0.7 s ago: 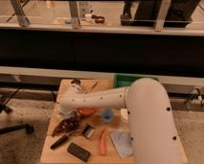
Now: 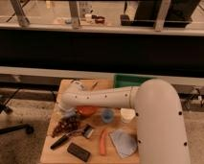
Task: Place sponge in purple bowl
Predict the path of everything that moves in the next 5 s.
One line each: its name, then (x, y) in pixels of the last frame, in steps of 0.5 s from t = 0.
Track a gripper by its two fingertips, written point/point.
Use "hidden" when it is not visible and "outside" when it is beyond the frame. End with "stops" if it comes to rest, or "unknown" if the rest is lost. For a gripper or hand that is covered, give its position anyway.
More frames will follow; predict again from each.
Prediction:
blue sponge: (66, 111) (65, 109) (65, 108) (69, 107) (74, 107) (82, 108) (90, 108) (98, 108) (106, 108) (113, 111) (119, 113)
robot's right gripper: (57, 114)/(59, 111) (57, 113)/(58, 110) (56, 110)/(58, 106) (60, 108)/(62, 105) (65, 107)/(67, 104) (74, 108)/(75, 104) (83, 107)/(84, 103) (91, 107)/(93, 104) (99, 107)/(100, 103) (106, 108)/(108, 104) (112, 109)/(113, 106)

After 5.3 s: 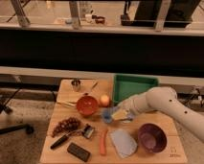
blue sponge: (122, 115) (129, 117) (136, 119) (142, 122) (145, 126) (147, 127) (147, 130) (147, 132) (148, 134) (148, 135) (147, 136)
robot's right gripper: (115, 111)/(117, 108) (119, 113)/(120, 110) (128, 114)/(129, 111) (135, 118)/(137, 115) (138, 121)/(140, 118) (140, 122)/(142, 120) (141, 125)/(143, 122) (141, 128)/(143, 125) (139, 131)/(144, 124) (138, 136)/(147, 120) (138, 136)/(147, 119)

